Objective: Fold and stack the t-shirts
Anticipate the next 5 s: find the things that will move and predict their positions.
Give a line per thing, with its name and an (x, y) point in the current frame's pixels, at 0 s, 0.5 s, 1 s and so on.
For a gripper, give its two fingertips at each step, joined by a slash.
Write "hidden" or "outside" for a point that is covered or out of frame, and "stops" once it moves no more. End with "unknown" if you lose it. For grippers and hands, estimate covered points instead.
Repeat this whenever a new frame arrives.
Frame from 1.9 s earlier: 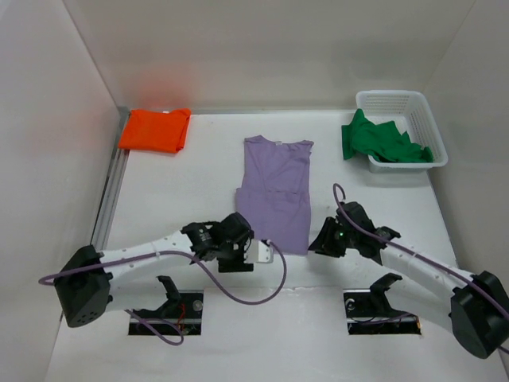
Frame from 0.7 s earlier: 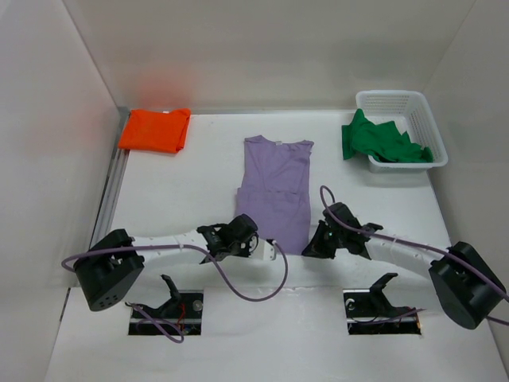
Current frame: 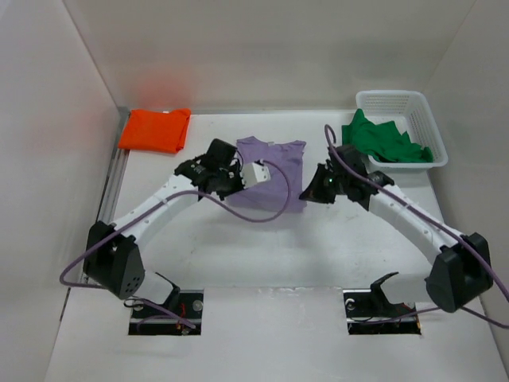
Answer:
purple t-shirt: (268, 177) (263, 166) (269, 158) stops
robot's left gripper: (234, 187)/(235, 190) (233, 140)/(234, 142) (242, 129)/(243, 131) (233, 126)/(240, 137) (214, 118)/(228, 129) (233, 156)/(246, 159) (231, 162)/(244, 163) (230, 154)/(243, 157) (221, 135)/(236, 139) (233, 147)/(244, 149) (246, 152)/(249, 153)
robot's right gripper: (300, 197)/(300, 197) (298, 154)/(298, 154) (303, 140)/(303, 140) (300, 130)/(305, 133) (310, 141)/(319, 143) (314, 164)/(325, 166) (314, 163)/(324, 166) (314, 155)/(324, 159) (314, 160)/(326, 164) (317, 162)/(330, 167) (323, 159)/(336, 164)

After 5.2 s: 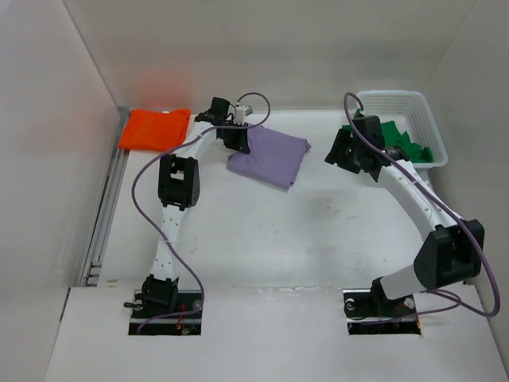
purple t-shirt: (268, 157) (242, 148) (209, 135) (188, 129) (162, 122) (157, 122) (156, 128) (151, 128) stops
green t-shirt: (382, 142) (382, 142) (382, 142) (382, 142) (382, 142) (382, 142) (382, 142) (382, 142) (382, 142) (382, 141) (386, 128)
robot's left gripper: (248, 153)/(250, 154) (220, 143)/(222, 143) (188, 121)/(191, 122) (159, 112)/(162, 113) (134, 109)/(137, 110) (117, 112)/(125, 113) (111, 122)/(127, 125) (175, 127)/(192, 134) (176, 146)/(194, 153) stops
robot's right gripper: (327, 159)/(340, 164) (340, 163)/(354, 169) (345, 167)/(358, 173) (348, 172)/(362, 179) (348, 172)/(362, 179) (343, 173)/(357, 179) (345, 160)/(360, 166) (385, 125)/(402, 133) (373, 128)/(384, 139) (378, 133)/(378, 133) (401, 88)/(401, 88)

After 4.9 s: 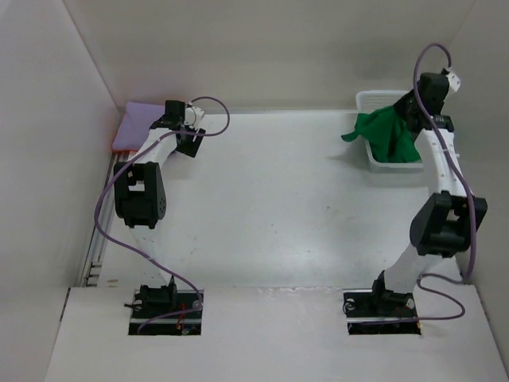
green t-shirt: (390, 135) (346, 140) (265, 217) (269, 220) (269, 220) (268, 219) (261, 199) (262, 160) (266, 162) (260, 177) (257, 177)
robot's left gripper: (176, 146)/(193, 154) (173, 146)/(191, 154) (165, 141)/(184, 149) (199, 188)/(207, 203) (222, 219)/(225, 236) (235, 229)/(237, 238) (232, 213)/(233, 214) (206, 84)/(208, 86) (209, 201)/(211, 206) (186, 199)/(193, 215) (191, 203)/(195, 215)
robot's right gripper: (399, 103)/(399, 103) (355, 43)/(355, 43) (347, 137)/(360, 141) (307, 188)/(324, 189) (305, 232)/(324, 235) (317, 236)/(317, 236) (316, 213)/(316, 213) (336, 114)/(336, 114) (330, 221)/(333, 224) (306, 215)/(315, 216) (307, 234)/(318, 234)

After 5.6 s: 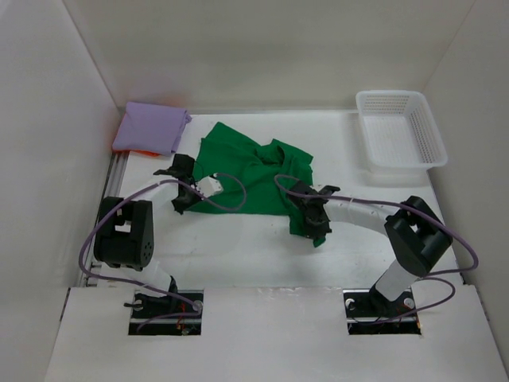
green t-shirt: (254, 177) (257, 163) (260, 149) (259, 145) (270, 118) (272, 133) (263, 182) (263, 178) (263, 173) stops
robot's left gripper: (183, 208)/(184, 209) (177, 104)/(179, 105) (149, 75)/(151, 77) (165, 138)/(167, 140) (163, 51)/(165, 53) (174, 146)/(176, 148) (179, 206)/(182, 208) (179, 191)/(182, 193) (177, 182)/(179, 184) (165, 174)/(178, 184) (172, 188)/(182, 203)
robot's right gripper: (315, 238)/(315, 238) (321, 106)/(321, 106) (353, 118)/(353, 118) (335, 171)/(335, 171) (378, 37)/(378, 37) (352, 181)/(352, 181) (333, 223)/(333, 223) (334, 186)/(334, 186) (333, 171)/(333, 171) (327, 162)/(336, 165) (334, 203)/(349, 208)

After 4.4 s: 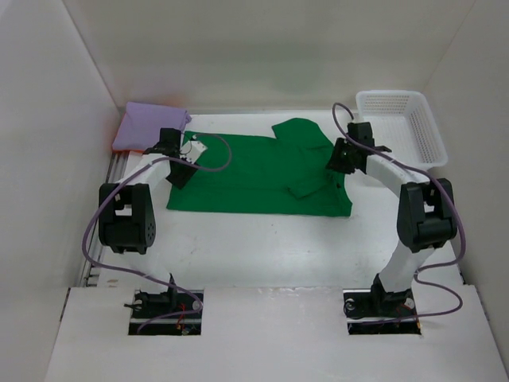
green t-shirt: (263, 173) (263, 173) (263, 172) (261, 181) (257, 196) stops
robot's left gripper: (169, 175)/(180, 184) (166, 178)/(177, 193) (176, 194)/(180, 201) (172, 206)/(173, 208) (160, 222)/(166, 235) (253, 164)/(255, 180) (301, 221)/(298, 232) (298, 223)/(296, 228) (293, 210)/(293, 213) (283, 198)/(284, 203) (236, 169)/(244, 184)
robot's right gripper: (327, 166)/(333, 168) (332, 193)/(346, 197) (339, 211)/(344, 213) (346, 217)/(346, 217) (343, 241)/(349, 243) (343, 213)/(347, 216) (342, 220)/(345, 222) (342, 224)/(345, 227) (336, 232)/(340, 234) (336, 235)/(339, 237) (335, 231)/(345, 237)

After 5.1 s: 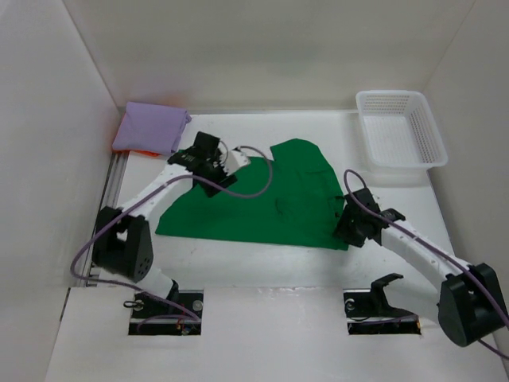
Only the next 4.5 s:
green t-shirt: (258, 198) (257, 198) (257, 204) (260, 219) (261, 224) stops
robot's left gripper: (209, 175)/(217, 191) (163, 216)/(170, 232) (163, 223)/(164, 225) (162, 245)/(163, 250) (137, 181)/(150, 195) (166, 164)/(181, 167) (175, 168)/(190, 170) (185, 168)/(187, 169) (183, 174)/(185, 174) (178, 173)/(179, 173)
robot's right gripper: (334, 235)/(345, 240) (338, 244)/(350, 248) (341, 244)/(341, 244) (351, 255)/(351, 256) (340, 213)/(349, 215) (312, 161)/(325, 162) (309, 156)/(325, 158) (305, 162)/(321, 163) (310, 170)/(311, 171) (309, 178)/(309, 178)

